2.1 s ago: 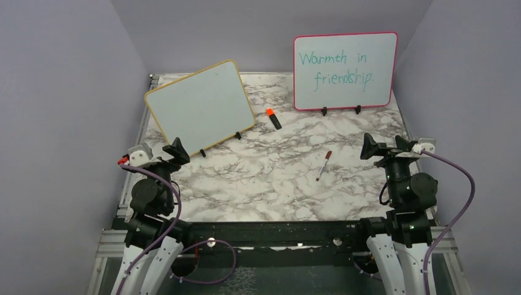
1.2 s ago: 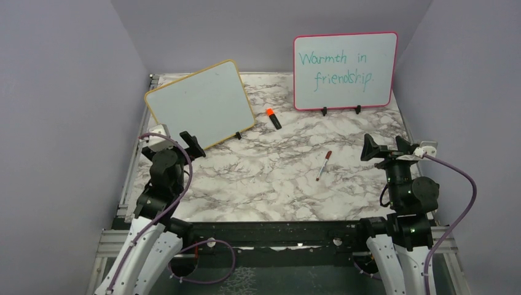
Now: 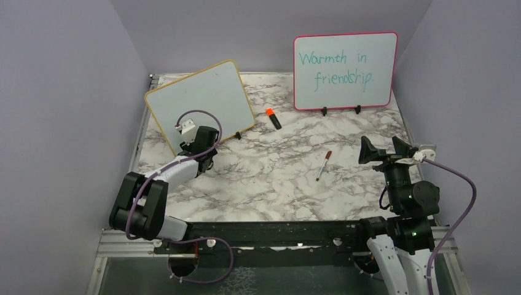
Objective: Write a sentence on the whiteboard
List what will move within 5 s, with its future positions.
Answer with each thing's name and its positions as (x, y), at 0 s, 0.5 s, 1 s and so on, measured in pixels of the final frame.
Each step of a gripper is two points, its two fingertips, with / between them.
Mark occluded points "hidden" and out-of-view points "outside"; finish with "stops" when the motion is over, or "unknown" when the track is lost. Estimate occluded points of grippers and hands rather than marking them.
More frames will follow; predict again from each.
yellow-framed whiteboard: (203, 108) (202, 110) (215, 115) (232, 124) (248, 133) (260, 134) (269, 134) stops
robot's left gripper: (197, 154)/(207, 148) (202, 150)/(204, 149) (214, 156)/(216, 155) (231, 169)/(233, 168) (241, 177)/(243, 176) (251, 176)/(253, 176) (259, 178)/(261, 177) (263, 178)/(270, 176) (266, 180)/(279, 177) (248, 167)/(272, 166) (222, 136)/(250, 138)
robot's right gripper: (364, 135)/(393, 135) (364, 135)/(393, 135) (363, 136)/(392, 135) (364, 136)/(393, 135) (364, 136)/(393, 135) (364, 136)/(393, 135) (364, 136)/(393, 135) (364, 136)/(393, 135) (359, 133)/(387, 134) (341, 143)/(364, 147) (331, 153)/(350, 157)

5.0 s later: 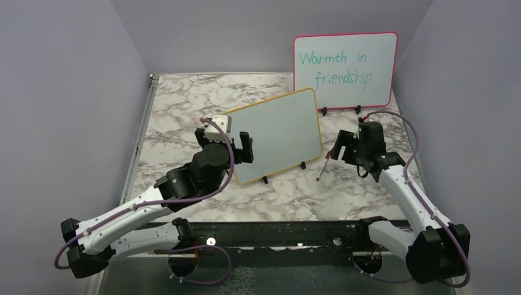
white marker pen: (323, 166) (323, 166) (324, 166) (327, 166) (331, 160) (314, 142) (280, 147) (271, 150) (268, 151) (265, 151) (262, 150)
red marker cap: (328, 155) hidden hidden hidden hidden (309, 126) (271, 133) (260, 137) (255, 140) (251, 141) (246, 142)
robot's left gripper: (222, 135)/(250, 138) (187, 121)/(217, 120) (177, 124)/(206, 120) (178, 122)/(206, 120) (198, 123)/(223, 124) (228, 129)/(247, 131) (238, 138)/(253, 136) (246, 140)/(257, 137) (252, 137)/(259, 136) (257, 137)/(257, 136) (248, 140)/(249, 140)
robot's right gripper: (330, 153)/(349, 157) (321, 166)/(334, 168) (319, 168)/(328, 170) (328, 170)/(329, 170) (331, 162)/(333, 162) (311, 146)/(313, 146) (281, 151)/(282, 150) (270, 154)/(270, 153) (267, 154)/(268, 152) (265, 154)/(266, 153) (262, 157)/(271, 146)

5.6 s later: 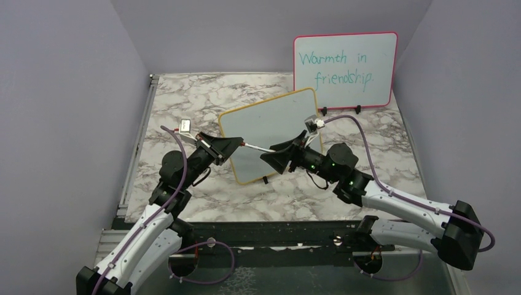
white marker pen: (260, 149) (260, 150) (260, 150) (260, 150) (261, 150) (261, 152) (261, 155) (267, 157) (280, 156) (288, 152) (292, 150)
red marker cap: (240, 143) (240, 145) (240, 145) (241, 145) (241, 146) (241, 147) (238, 147) (229, 142) (219, 120) (205, 123) (197, 142)
robot's left gripper: (241, 138)/(242, 137) (242, 140)/(242, 139) (242, 140)/(242, 139) (243, 140)/(243, 139) (244, 141)/(244, 140) (244, 141)/(244, 140) (243, 145)/(242, 145) (229, 141)/(229, 141) (218, 112)/(219, 112) (203, 113)/(204, 113) (191, 143)/(192, 142)
robot's right gripper: (262, 155)/(269, 147) (257, 151)/(263, 146) (256, 152)/(260, 148) (256, 153)/(259, 149) (256, 153)/(258, 150) (257, 152)/(258, 150) (258, 154)/(259, 152) (269, 159)/(269, 158) (282, 156)/(283, 154) (288, 152)/(290, 150) (292, 151)/(293, 149)

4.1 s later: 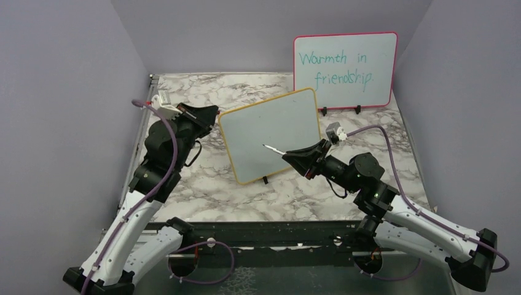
white marker pen: (282, 154) (289, 152) (292, 150) (294, 148) (294, 147) (293, 146) (294, 144) (292, 143) (290, 143) stops
red marker cap: (215, 112) (203, 126) (195, 147) (197, 156) stops
robot's left gripper: (214, 107)/(215, 106) (198, 118)/(199, 118) (192, 146)/(193, 145) (197, 157)/(198, 157) (196, 156)/(200, 155) (188, 138)/(203, 133) (187, 113)/(205, 108) (211, 107)/(223, 106) (228, 112)/(233, 113) (236, 117)/(237, 117) (238, 121)/(239, 122)
robot's right gripper: (284, 154)/(286, 152) (289, 152)/(291, 150) (293, 151)/(295, 149) (294, 149)/(296, 147) (294, 148)/(296, 146) (292, 144)/(294, 142) (293, 143)/(295, 141) (290, 144)/(292, 142) (287, 143)/(289, 141) (285, 143)/(287, 141) (283, 142)/(285, 140)

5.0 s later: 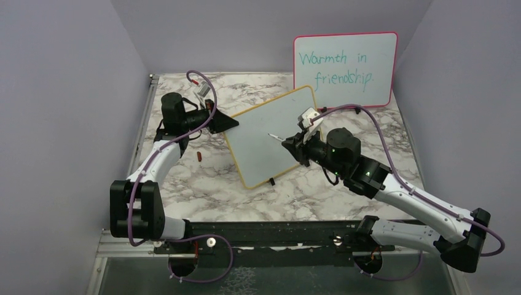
white marker pen: (286, 142) (280, 143) (272, 145) (263, 147) (257, 148) hidden hidden hidden hidden hidden hidden
robot's right gripper: (283, 142)/(285, 140) (277, 142)/(279, 140) (268, 142)/(270, 139) (258, 145)/(260, 142) (249, 144)/(251, 142) (243, 143)/(245, 140) (242, 144)/(244, 141) (241, 144)/(243, 141) (241, 144)/(243, 142) (241, 145)/(244, 143) (243, 150)/(245, 147)

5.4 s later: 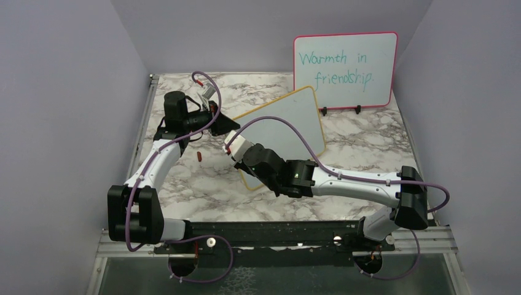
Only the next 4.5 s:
robot's right gripper: (243, 154)/(245, 151) (245, 157)/(247, 154) (245, 157)/(247, 154) (244, 156)/(246, 153) (245, 155)/(247, 152) (248, 154)/(250, 152) (249, 153)/(252, 151) (251, 153)/(253, 151) (252, 151)/(255, 149) (253, 146)/(255, 144)

